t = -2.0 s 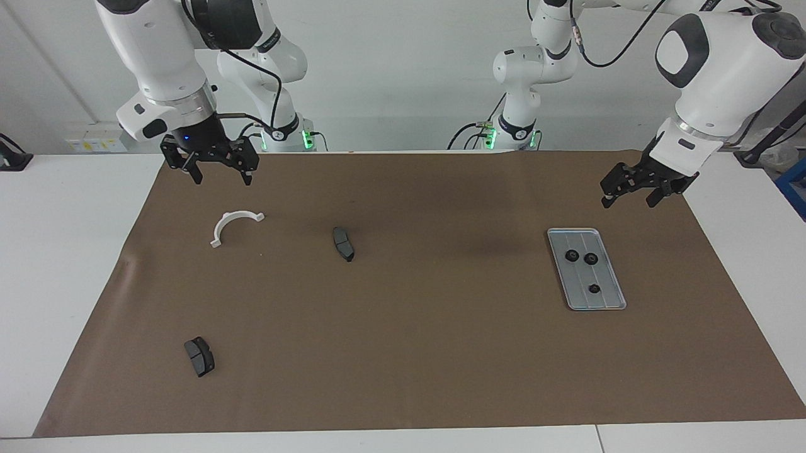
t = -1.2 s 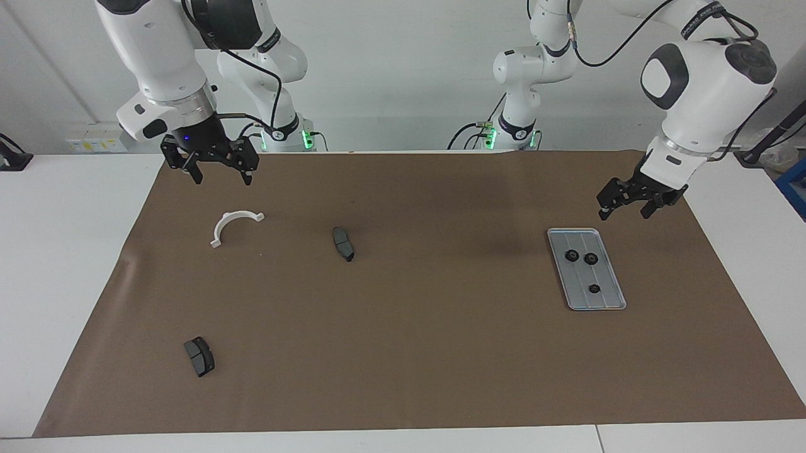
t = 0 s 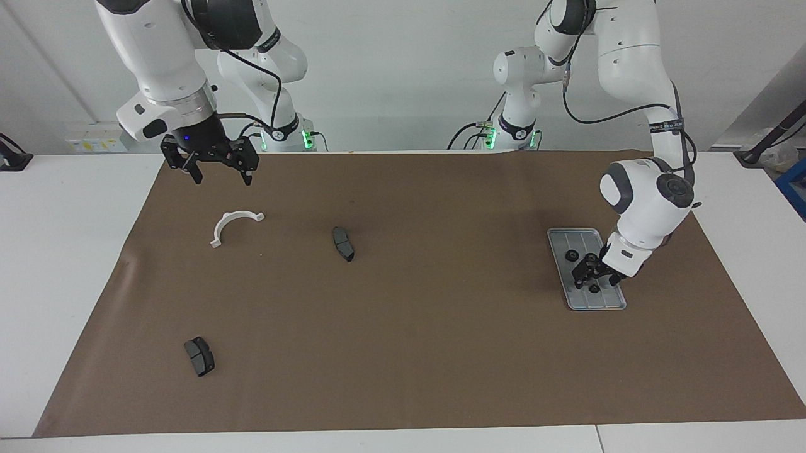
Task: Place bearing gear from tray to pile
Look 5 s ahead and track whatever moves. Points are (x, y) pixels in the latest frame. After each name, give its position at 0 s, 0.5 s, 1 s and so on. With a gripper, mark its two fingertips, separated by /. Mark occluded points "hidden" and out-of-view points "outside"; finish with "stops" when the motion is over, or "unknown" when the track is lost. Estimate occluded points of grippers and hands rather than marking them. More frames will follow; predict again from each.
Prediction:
small black bearing gear: (594, 288) (594, 288) (594, 288) (594, 288) (594, 288) (594, 288) (596, 290) (581, 294) (515, 290) (437, 274) (399, 267)
robot's left gripper: (580, 287)/(612, 284) (578, 286)/(605, 284) (584, 288)/(601, 286) (586, 291)/(603, 290) (588, 292)/(601, 292) (591, 292)/(600, 292) (592, 293)/(601, 292) (591, 298)/(600, 298) (493, 290)/(502, 288) (402, 267)/(411, 267) (388, 267)/(404, 267)

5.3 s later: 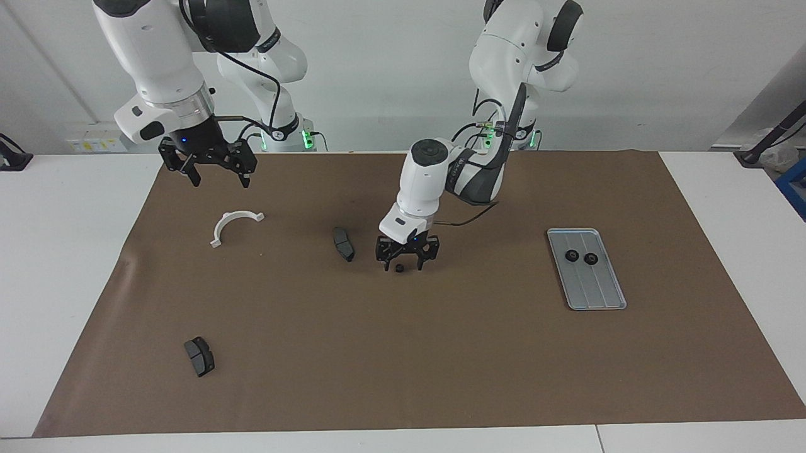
small black bearing gear: (399, 268) (399, 268) (399, 268) (399, 268) (399, 268) (399, 268) (399, 268) (390, 271) (363, 277) (300, 288) (268, 299)
large black bearing gear: (572, 255) (572, 255) (572, 255) (572, 255) (572, 255) (572, 255) (572, 255) (572, 255) (571, 256) (566, 262) (529, 267)
robot's left gripper: (388, 270)/(417, 269) (509, 303)/(540, 293) (565, 274)/(596, 267) (567, 261)/(593, 253) (567, 261)/(588, 251) (564, 262)/(584, 253) (566, 264)/(583, 256) (568, 265)/(580, 258) (569, 264)/(579, 259) (574, 268)/(584, 264) (525, 275)/(536, 272)
robot's right gripper: (199, 183)/(244, 184) (230, 197)/(274, 197) (301, 229)/(341, 225) (357, 240)/(392, 236) (382, 260)/(416, 256) (388, 267)/(413, 265) (389, 270)/(407, 269) (395, 270)/(403, 270) (358, 279)/(367, 279) (286, 290)/(296, 290) (264, 301)/(273, 299)

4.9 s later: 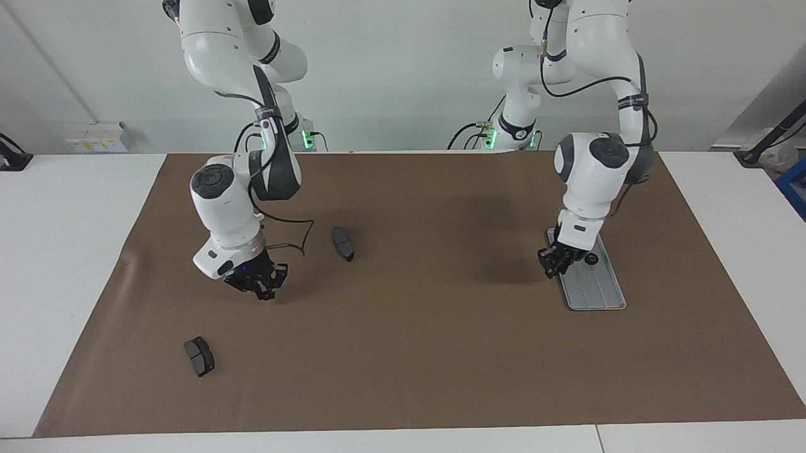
large black bearing gear: (550, 271) (455, 255) (425, 259) (422, 263) (422, 264) (422, 264) (422, 264) (422, 264) (422, 264) (417, 267) (400, 270)
robot's left gripper: (548, 277)/(559, 273) (446, 259)/(458, 257) (416, 265)/(428, 264) (408, 265)/(438, 263) (517, 302)/(549, 292) (591, 284)/(622, 274) (581, 269)/(607, 262) (583, 263)/(605, 257) (582, 265)/(602, 259) stops
robot's right gripper: (262, 297)/(271, 296) (269, 308)/(279, 307) (255, 308)/(292, 304) (253, 286)/(293, 283) (286, 274)/(324, 271) (352, 258)/(389, 253) (401, 264)/(435, 259) (408, 267)/(437, 262) (409, 270)/(433, 266) (416, 268)/(429, 267) (398, 275)/(411, 274)

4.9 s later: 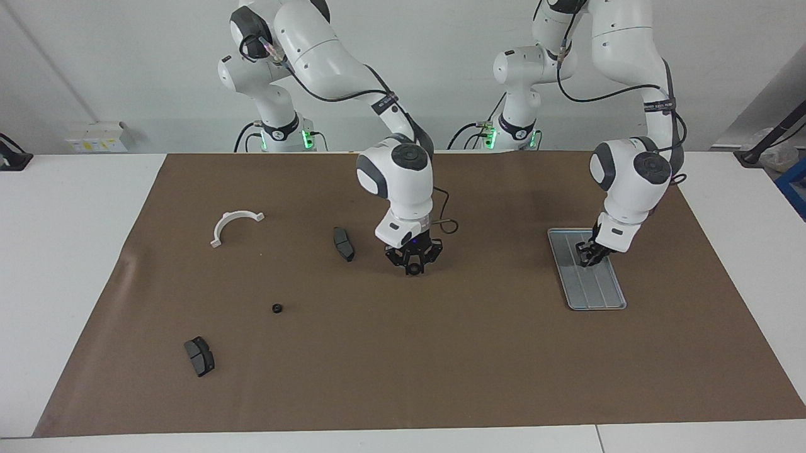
large black bearing gear: (413, 269) (355, 272) (303, 279) (250, 286) stops
large black bearing gear: (588, 259) (584, 265) (516, 264) (445, 263) (430, 270) stops
robot's left gripper: (586, 265)/(598, 262) (585, 271)/(597, 268) (513, 279)/(524, 276) (438, 267)/(450, 265) (424, 269)/(439, 267) (440, 280)/(473, 272) (569, 282)/(602, 271) (599, 234)/(636, 228) (597, 179)/(635, 175) (582, 190)/(621, 186) (584, 193)/(623, 191)
robot's right gripper: (407, 273)/(420, 272) (348, 275)/(362, 275) (281, 283)/(295, 283) (240, 290)/(255, 288) (240, 286)/(264, 282) (256, 275)/(294, 271) (314, 265)/(350, 262) (373, 263)/(407, 259) (402, 270)/(435, 264) (410, 269)/(441, 263) (416, 273)/(444, 267)

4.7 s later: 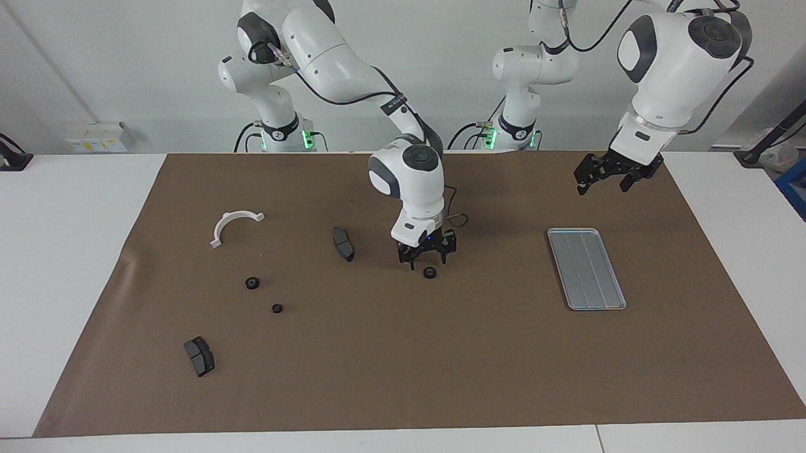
large black bearing gear: (429, 272) (429, 272) (429, 272) (424, 275) (390, 281) (325, 279) (284, 274) (277, 270) stops
robot's right gripper: (413, 269)/(442, 263) (417, 275)/(445, 269) (423, 277)/(437, 274) (424, 278)/(436, 275) (390, 287)/(404, 285) (311, 282)/(326, 281) (275, 277)/(288, 276) (268, 270)/(282, 269) (266, 269)/(293, 267) (242, 258)/(281, 258) (199, 213)/(242, 218)

